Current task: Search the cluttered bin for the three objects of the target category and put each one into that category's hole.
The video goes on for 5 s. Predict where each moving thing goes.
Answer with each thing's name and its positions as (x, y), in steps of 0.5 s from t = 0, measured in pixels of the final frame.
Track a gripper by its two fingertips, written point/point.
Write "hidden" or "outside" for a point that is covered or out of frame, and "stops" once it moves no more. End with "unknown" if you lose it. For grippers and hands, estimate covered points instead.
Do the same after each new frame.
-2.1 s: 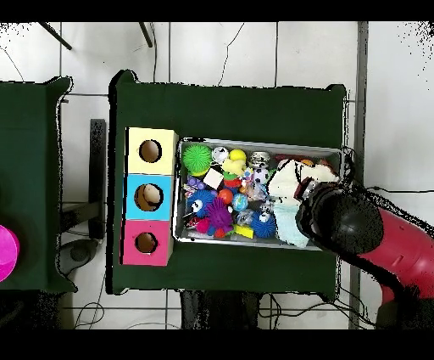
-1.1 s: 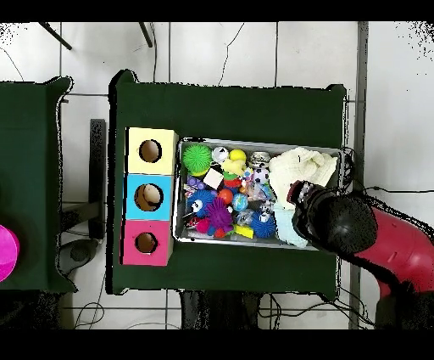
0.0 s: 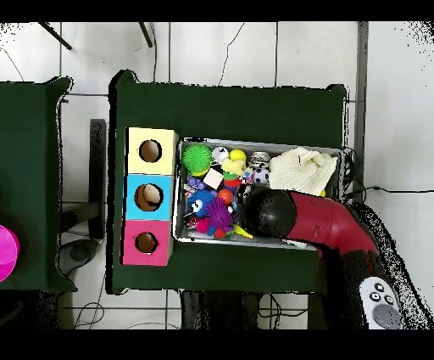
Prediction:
gripper: (251, 192)/(266, 194) (242, 195)/(257, 197) (245, 194)/(259, 196) (247, 179)/(261, 181) (249, 171)/(262, 173) (249, 163)/(263, 165) (241, 161)/(254, 162) (232, 161)/(245, 163) (235, 159)/(248, 161) (238, 148)/(251, 150) (240, 150)/(253, 152)

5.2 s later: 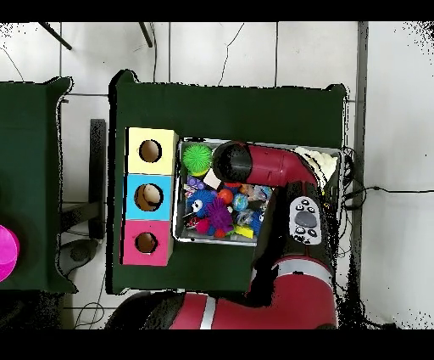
gripper: (241, 149)/(253, 151) (245, 150)/(258, 152) (249, 148)/(263, 151) (250, 164)/(264, 167) (246, 174)/(259, 177) (236, 177)/(250, 180) (229, 177)/(242, 179) (232, 179)/(245, 181) (235, 177)/(248, 180) (235, 175)/(247, 177) (234, 173)/(247, 175)

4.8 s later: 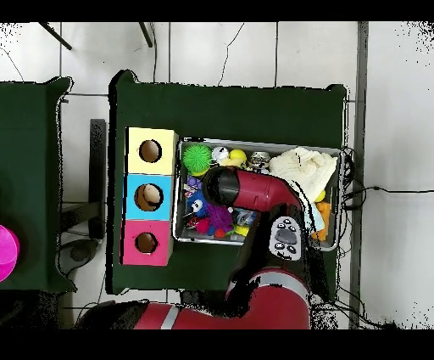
gripper: (234, 174)/(247, 177) (235, 168)/(248, 171) (236, 163)/(249, 166) (235, 162)/(248, 165) (236, 161)/(249, 165) (243, 172)/(256, 176) (245, 172)/(258, 176) (247, 163)/(260, 167) (248, 155)/(261, 159) (240, 145)/(253, 150) (237, 140)/(249, 148)

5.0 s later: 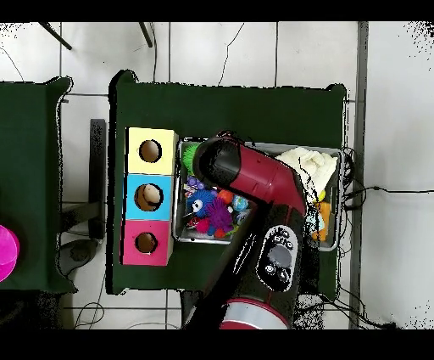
gripper: (237, 140)/(249, 148) (236, 143)/(245, 155) (239, 141)/(246, 153) (242, 140)/(249, 153) (248, 142)/(254, 155) (252, 146)/(258, 157) (248, 147)/(254, 158) (238, 146)/(245, 157) (238, 146)/(244, 157) (238, 146)/(244, 157) (245, 149)/(251, 161)

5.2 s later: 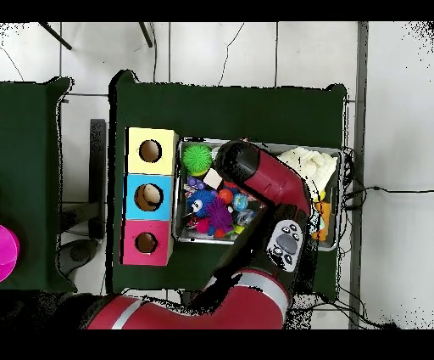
gripper: (252, 149)/(257, 161) (257, 151)/(262, 163) (257, 153)/(262, 165) (254, 161)/(259, 173) (250, 163)/(256, 174) (245, 164)/(251, 175) (241, 163)/(247, 175) (236, 163)/(242, 175) (234, 162)/(240, 173) (235, 159)/(241, 171) (225, 158)/(232, 169)

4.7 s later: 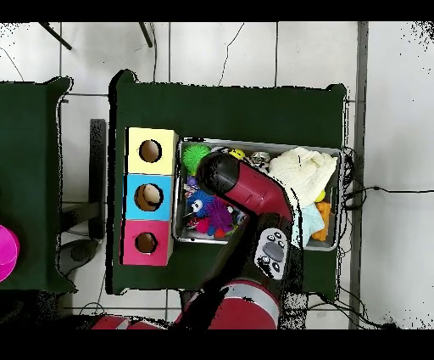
gripper: (231, 158)/(237, 170) (223, 157)/(229, 169) (222, 157)/(229, 168) (223, 161)/(229, 172) (230, 163)/(237, 174) (270, 167)/(280, 176) (275, 166)/(287, 173) (257, 159)/(270, 164) (252, 165)/(265, 165) (245, 172)/(258, 169) (234, 178)/(248, 175)

